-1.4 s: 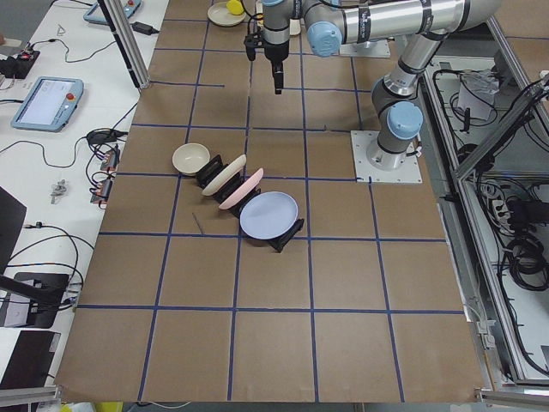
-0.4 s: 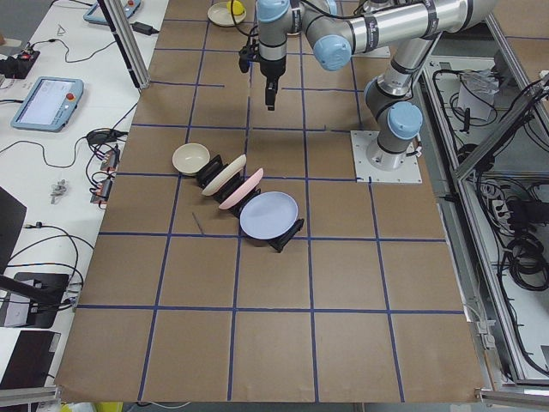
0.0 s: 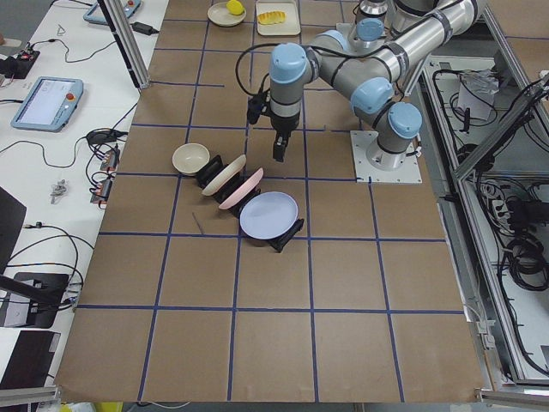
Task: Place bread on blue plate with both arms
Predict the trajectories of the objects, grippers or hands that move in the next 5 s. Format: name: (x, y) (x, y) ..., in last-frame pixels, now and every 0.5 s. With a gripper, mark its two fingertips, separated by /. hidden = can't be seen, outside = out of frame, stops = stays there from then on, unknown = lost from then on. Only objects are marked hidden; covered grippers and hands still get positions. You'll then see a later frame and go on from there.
blue plate: (269, 215) (269, 215) (269, 215) (269, 215) (269, 215) (269, 215) (269, 215) (273, 212) (279, 196) (278, 160) (276, 124)
right gripper: (278, 161)/(280, 155) (266, 198)/(269, 192) (254, 235)/(258, 228) (249, 249)/(254, 242) (248, 254)/(252, 247) (248, 256)/(252, 249) (249, 255)/(252, 251) (251, 248)/(252, 245) (253, 226)/(254, 223) (254, 189)/(255, 185) (255, 151)/(256, 148)
left gripper: outside outside (280, 7)/(279, 3) (278, 12)/(277, 7) (276, 17)/(275, 12) (274, 20)/(274, 14) (274, 17)/(274, 12) (274, 15)/(274, 10) outside outside outside

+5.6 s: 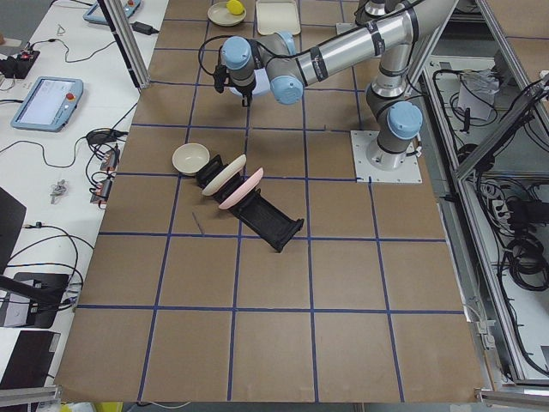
yellow bread: hidden hidden hidden hidden (251, 35) (245, 49) (239, 63) (240, 70) (244, 73) (248, 77) (249, 77)
right gripper: (245, 106)/(246, 103) (247, 99)/(248, 96) (249, 92)/(250, 89) (249, 95)/(249, 90) (247, 101)/(247, 95) (258, 90)/(258, 85) (269, 79)/(269, 74) (272, 76)/(272, 71) stops
left gripper: outside outside outside outside (252, 38)/(252, 33) (247, 51)/(247, 46) (241, 65)/(241, 60) (242, 71)/(241, 66) (246, 74)/(244, 69) (250, 78)/(248, 72) (243, 54)/(241, 48)

